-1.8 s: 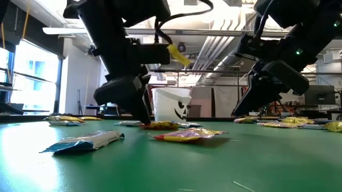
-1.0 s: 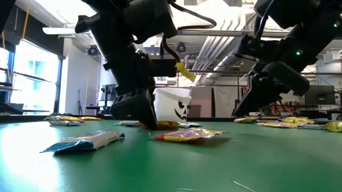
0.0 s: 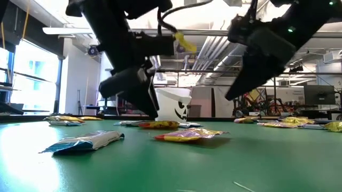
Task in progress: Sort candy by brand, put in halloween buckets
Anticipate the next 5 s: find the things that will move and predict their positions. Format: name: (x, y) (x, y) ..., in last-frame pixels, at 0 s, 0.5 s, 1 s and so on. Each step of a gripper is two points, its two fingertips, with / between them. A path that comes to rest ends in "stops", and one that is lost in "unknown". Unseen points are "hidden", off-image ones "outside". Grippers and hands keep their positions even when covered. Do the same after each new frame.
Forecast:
blue and white candy bar: (186, 125) (186, 125) (186, 125) (192, 125) (196, 122) (223, 100) (284, 54) hidden hidden hidden hidden
robot's left gripper: (158, 111)/(156, 117) (158, 114)/(157, 120) (149, 82)/(148, 81) (146, 74)/(146, 71) (146, 76)/(146, 74) stops
robot's right gripper: (226, 98)/(227, 99) (194, 107)/(201, 109) (177, 116)/(186, 117) (178, 131)/(188, 130) (180, 128)/(184, 127) (185, 114)/(189, 113) (243, 69)/(243, 71) outside outside outside outside

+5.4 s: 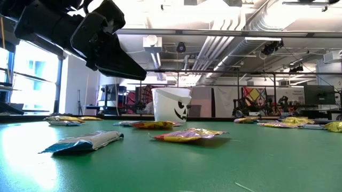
blue and white candy bar: (260, 121) (260, 121) (260, 121) (260, 121) (260, 121) (260, 121) (255, 121) (251, 122) stops
robot's left gripper: (145, 77)/(146, 75) (145, 77)/(146, 75) (145, 77)/(146, 75) (145, 78)/(145, 75) (145, 77)/(145, 75) (145, 78)/(145, 76) (143, 81)/(143, 79) (143, 81)/(143, 79) (143, 82)/(143, 80) stops
robot's right gripper: outside outside (320, 63)/(320, 62) (252, 86)/(256, 85) (253, 99)/(261, 98) (249, 115)/(256, 112) (255, 121)/(261, 118) (255, 119)/(259, 117) (253, 123)/(257, 121) (256, 123)/(257, 123) (253, 116)/(253, 116)

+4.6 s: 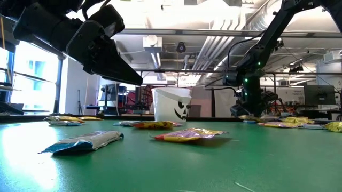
blue and white candy bar: (251, 121) (252, 121) (253, 121) (253, 121) (255, 121) (254, 117) (253, 113) (252, 112) (248, 121) stops
pink and yellow candy packet: (250, 118) (250, 118) (249, 118) (241, 118) (234, 120) stops
robot's right gripper: (256, 123)/(256, 123) (252, 115)/(252, 115) (260, 118)/(262, 117) (249, 120)/(251, 119) (254, 120)/(258, 117) (258, 121)/(259, 121) (258, 116)/(258, 116) (248, 94)/(248, 94) (242, 79)/(242, 79) (242, 105)/(243, 103) (243, 122)/(242, 119)

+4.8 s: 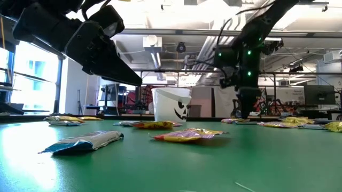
blue and white candy bar: (247, 123) (247, 123) (247, 123) (247, 123) (248, 123) (249, 123) (249, 124) (248, 124) (241, 120) (237, 120) (237, 123)
robot's left gripper: (141, 84)/(141, 82) (140, 86)/(139, 85) (140, 86)/(139, 85) (139, 88)/(138, 86) stops
robot's right gripper: (244, 120)/(243, 117) (244, 123)/(243, 121) (245, 129)/(243, 126) (246, 129)/(245, 128) (243, 123)/(242, 122) (243, 110)/(242, 110) (244, 120)/(240, 117) (244, 126)/(243, 125) (238, 119)/(238, 119) (238, 99)/(238, 99) (241, 115)/(237, 111)

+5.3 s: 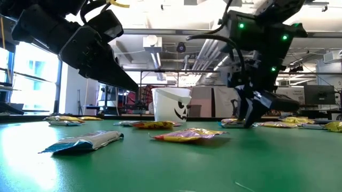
blue and white candy bar: (237, 125) (236, 123) (235, 113) (237, 119) (239, 125) (240, 127) (240, 127) (240, 127) (238, 127) stops
robot's left gripper: (138, 89)/(137, 88) (138, 89)/(137, 88) (138, 89)/(137, 88) (149, 76)/(149, 74) (175, 72)/(176, 69) (192, 90)/(195, 87) (204, 113)/(207, 111) (206, 116)/(207, 115) (208, 121)/(208, 120) (214, 126)/(214, 125) (213, 128)/(213, 127)
robot's right gripper: (245, 127)/(240, 121) (240, 127)/(240, 127) (235, 105)/(235, 105) (249, 92)/(249, 92) (269, 114)/(269, 114) (267, 124)/(267, 124) (274, 122)/(263, 113) (269, 130)/(257, 119) (261, 128)/(250, 117) (259, 127)/(248, 116) (270, 132)/(256, 121)

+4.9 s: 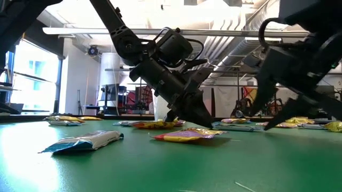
blue and white candy bar: (236, 127) (234, 125) (232, 123) (229, 119) (238, 111) (307, 49) hidden hidden hidden hidden hidden
robot's left gripper: (213, 127)/(213, 127) (212, 128)/(213, 127) (212, 129)/(212, 128) (212, 129)/(212, 129) (209, 119)/(211, 118) (208, 107)/(211, 106) (209, 107)/(212, 105) (210, 106)/(213, 104) (208, 107)/(211, 106) (205, 111)/(207, 109) (202, 110)/(204, 109)
robot's right gripper: (264, 129)/(252, 118) (260, 133)/(247, 123) (248, 121)/(239, 110) (245, 117)/(245, 116) (254, 109)/(254, 109) (325, 41)/(325, 41) outside outside outside outside outside

